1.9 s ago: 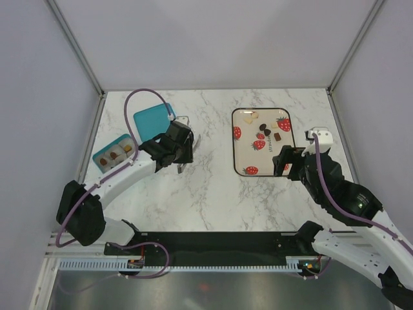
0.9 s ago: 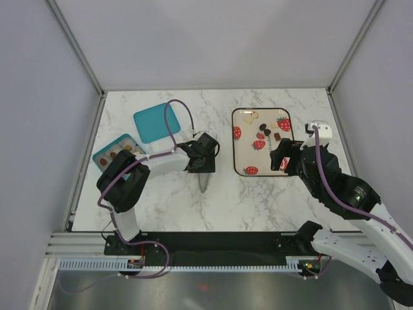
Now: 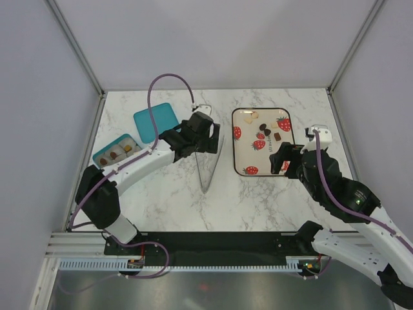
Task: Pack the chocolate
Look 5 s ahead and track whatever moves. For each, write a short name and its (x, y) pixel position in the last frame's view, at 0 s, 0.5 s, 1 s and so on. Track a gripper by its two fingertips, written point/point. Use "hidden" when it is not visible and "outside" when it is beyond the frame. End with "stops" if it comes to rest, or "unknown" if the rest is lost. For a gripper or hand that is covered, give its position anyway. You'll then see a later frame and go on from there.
teal square lid: (157, 123) (157, 123) (157, 123) (156, 128) (164, 118) (184, 116) (188, 133) (192, 152) (196, 157) (194, 159) (187, 157)
robot's left gripper: (194, 142)/(214, 145) (167, 118)/(180, 121) (173, 124)/(181, 128) (179, 130)/(179, 130) (185, 114)/(185, 114) (200, 105)/(200, 105) (200, 129)/(200, 129) (203, 148)/(203, 148) (207, 155)/(207, 155) (207, 155)/(207, 155) (198, 123)/(201, 126)
robot's right gripper: (271, 156)/(295, 157) (266, 157)/(289, 158) (267, 156)/(289, 157) (264, 155)/(287, 156) (239, 145)/(261, 145) (214, 134)/(233, 122) (220, 147)/(226, 126) (215, 145)/(217, 125) (212, 152)/(209, 133) (210, 158)/(206, 141) (207, 157)/(206, 154)

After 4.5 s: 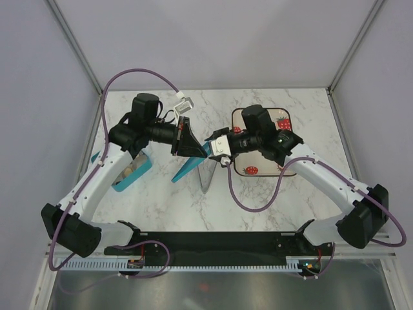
teal square lid: (194, 160) (186, 157) (194, 147) (214, 131) (231, 128) (232, 128) (233, 130) (234, 131) (217, 132) (181, 126) (151, 128)
teal box of chocolates: (123, 163) (123, 163) (123, 163) (123, 163) (123, 163) (125, 163) (135, 163) (148, 161) stops
robot's left gripper: (207, 155)/(207, 155) (196, 118)/(200, 123) (136, 98)/(156, 94) (134, 144)/(143, 140) (145, 153)/(152, 149) (146, 158)/(154, 155) (161, 160)/(168, 157) (177, 147)/(185, 145) (151, 126)/(170, 119) (135, 126)/(156, 119) (121, 125)/(136, 112)
robot's right gripper: (210, 157)/(206, 141) (207, 157)/(206, 154) (207, 153)/(207, 150) (223, 139)/(225, 137) (234, 136)/(236, 135) (235, 136)/(238, 135) (236, 139)/(239, 137) (237, 139)/(240, 138) (220, 137)/(222, 136) (181, 128)/(183, 129) (155, 129)/(156, 129)

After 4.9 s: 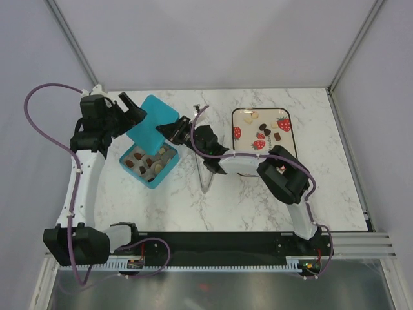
teal square lid: (153, 125) (145, 137) (140, 146) (143, 148) (144, 151) (145, 153) (146, 154) (147, 156) (149, 157) stops
robot's left gripper: (128, 124)/(144, 113) (101, 135)/(115, 120) (107, 152)/(118, 138) (112, 156)/(122, 144) (114, 157)/(122, 147) (115, 159)/(122, 150) (115, 159)/(122, 151) (115, 159)/(121, 151) (118, 159)/(124, 152) stops
robot's right gripper: (158, 127)/(159, 127) (148, 141)/(149, 141) (147, 144)/(148, 145) (150, 148)/(151, 149) (152, 152)/(153, 153) (154, 153)/(155, 154) (153, 154)/(154, 155) (154, 157)/(155, 158) (157, 157)/(158, 159) (163, 155)/(167, 158) (174, 157)/(181, 162)

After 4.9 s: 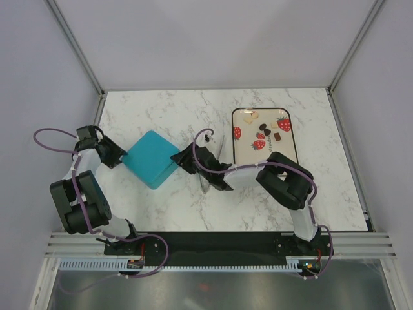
robot's left gripper: (121, 161)/(126, 154) (121, 161)/(126, 154) (121, 160)/(126, 154) (121, 158)/(124, 154) (121, 157)/(122, 155) (120, 157)/(120, 156) (118, 158)/(118, 158) (117, 159)/(118, 157) (118, 159)/(120, 156) (117, 158)/(120, 155) (113, 144)/(117, 139)
robot's right gripper: (173, 156)/(179, 161) (175, 152)/(186, 157) (175, 152)/(184, 156) (176, 151)/(183, 153) (178, 152)/(183, 154) (178, 151)/(182, 154) (175, 149)/(178, 152) (173, 148)/(176, 150) (173, 146)/(180, 148) (172, 144)/(177, 146) (172, 145)/(176, 146)

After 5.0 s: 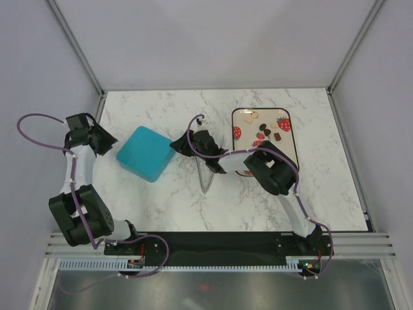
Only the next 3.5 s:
robot's left gripper: (112, 145)/(117, 140) (138, 141)/(140, 139) (135, 135)/(137, 133) (139, 133)/(141, 132) (139, 133)/(141, 132) (138, 124)/(139, 124) (143, 129)/(143, 129) (145, 117)/(152, 114)
robot's right gripper: (172, 145)/(176, 146) (172, 146)/(175, 147) (170, 146)/(176, 148) (166, 133)/(166, 133) (156, 142)/(156, 142) (159, 144)/(159, 144) (165, 145)/(165, 145) (179, 140)/(196, 138)

